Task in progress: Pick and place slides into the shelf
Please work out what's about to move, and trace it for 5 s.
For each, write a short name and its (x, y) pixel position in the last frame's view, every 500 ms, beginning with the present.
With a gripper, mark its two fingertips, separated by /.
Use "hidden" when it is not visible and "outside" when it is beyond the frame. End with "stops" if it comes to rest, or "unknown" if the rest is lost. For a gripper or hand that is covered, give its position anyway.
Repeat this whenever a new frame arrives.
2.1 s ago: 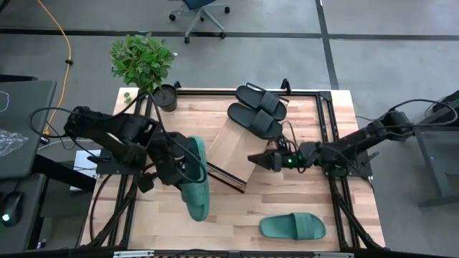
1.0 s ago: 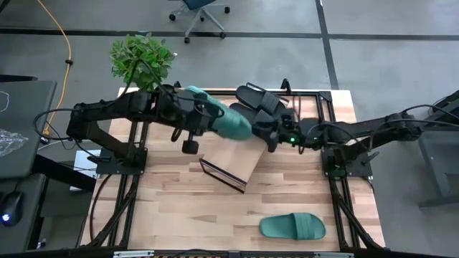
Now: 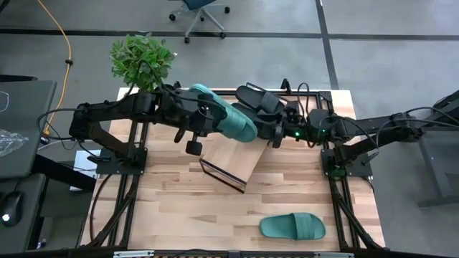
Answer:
teal slide sandal: (224, 114) (224, 121) (222, 128) (228, 132) (231, 133) (231, 134) (231, 134) (232, 135) (232, 135) (233, 132) (233, 126)
robot's left gripper: (222, 130)/(222, 130) (219, 139)/(219, 139) (216, 144)/(216, 144) (222, 148)/(222, 148) (224, 148)/(224, 148) (224, 150)/(224, 150) (224, 150)/(224, 150) (223, 150)/(223, 150) (223, 149)/(223, 150) (226, 143)/(222, 150) (228, 120)/(226, 130)
robot's right gripper: (254, 121)/(257, 115) (245, 119)/(248, 113) (231, 120)/(233, 114) (230, 121)/(233, 116) (231, 123)/(234, 118) (231, 121)/(234, 116) (227, 125)/(230, 120) (227, 125)/(229, 120) (228, 124)/(229, 122) (230, 123)/(231, 121) (231, 116)/(233, 114)

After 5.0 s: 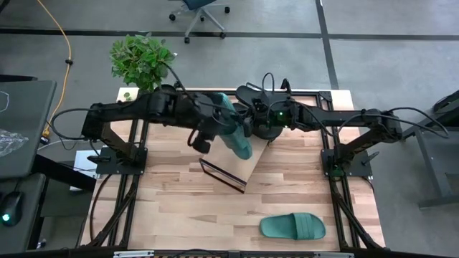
teal slide sandal: (233, 126) (250, 112) (266, 99) (283, 88) (297, 77) (295, 76) (292, 78) (291, 80) (290, 82) stops
robot's left gripper: (228, 120)/(226, 130) (217, 95)/(218, 106) (218, 89)/(219, 98) (239, 98)/(239, 105) (251, 87)/(250, 93) (255, 92)/(254, 97) (254, 94)/(254, 99) (256, 98)/(255, 103) stops
robot's right gripper: (231, 116)/(233, 114) (240, 96)/(242, 94) (271, 89)/(273, 87) (300, 85)/(302, 83) (311, 80)/(312, 77) (304, 82)/(305, 79) (309, 84)/(309, 80) (306, 84)/(306, 81) (305, 86)/(305, 83) stops

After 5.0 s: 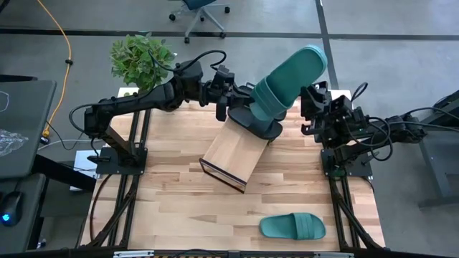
teal slide sandal: (288, 83) (280, 84) (256, 105) (244, 116) (242, 121) (241, 123) (239, 124) (239, 124) (239, 123) (242, 124) (251, 125)
robot's left gripper: (256, 99)/(256, 100) (245, 94)/(245, 94) (221, 98)/(221, 98) (214, 107)/(214, 108) (213, 110)/(213, 110) (211, 112)/(211, 113) (210, 111)/(210, 112) (210, 111)/(210, 112) (210, 111)/(210, 112) (211, 108)/(211, 113) (212, 100)/(212, 108)
robot's right gripper: (302, 87)/(303, 81) (307, 86)/(310, 79) (304, 98)/(306, 93) (282, 119)/(283, 114) (273, 121)/(275, 115) (268, 121)/(270, 116) (266, 129)/(266, 126) (265, 131)/(266, 127) (266, 130)/(266, 127) (267, 128)/(267, 126) (284, 124)/(285, 123)

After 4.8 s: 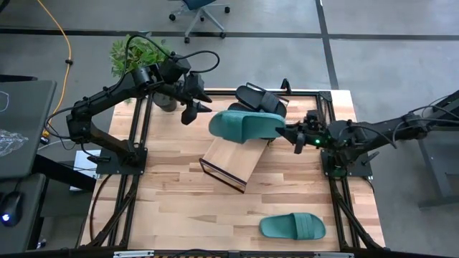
teal slide sandal: (247, 126) (258, 123) (263, 122) (254, 133) (247, 140) (243, 143) (242, 141) stops
robot's left gripper: (211, 103)/(211, 111) (213, 96)/(213, 105) (209, 93)/(209, 102) (209, 93)/(208, 102) stops
robot's right gripper: (275, 128)/(276, 127) (286, 128)/(287, 128) (291, 133)/(292, 134) (278, 150)/(278, 151) (269, 158)/(268, 159) (265, 158)/(265, 159) (262, 155)/(262, 157) (261, 154)/(262, 155) (262, 152)/(263, 154) (261, 152)/(263, 155) (265, 150)/(268, 153)

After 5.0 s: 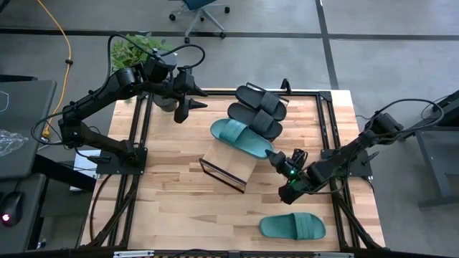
robot's left gripper: (207, 97)/(207, 106) (207, 97)/(207, 106) (205, 99)/(205, 108) (205, 99)/(205, 108) (205, 99)/(205, 108) (205, 99)/(205, 108) (204, 103)/(204, 112) (204, 103)/(204, 111) (202, 106)/(201, 114) stops
robot's right gripper: (265, 150)/(268, 153) (275, 146)/(278, 149) (287, 171)/(293, 171) (296, 198)/(302, 198) (304, 216)/(311, 215) (302, 217)/(309, 216) (293, 215)/(298, 211) (295, 215)/(296, 209) (298, 217)/(293, 211) (296, 220)/(289, 214) (297, 225)/(291, 219)

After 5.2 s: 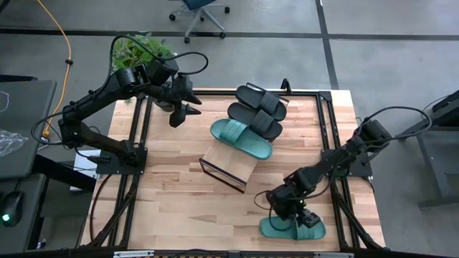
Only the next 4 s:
teal slide sandal: (293, 226) (293, 226) (293, 226) (293, 226) (293, 226) (295, 227) (297, 230) (298, 234) (299, 238)
robot's right gripper: (299, 226)/(293, 220) (290, 230)/(283, 223) (299, 225)/(292, 221) (301, 229)/(293, 225) (304, 227)/(296, 224) (306, 226)/(301, 223) (306, 227)/(304, 226) (307, 229)/(307, 229) (301, 236)/(301, 236)

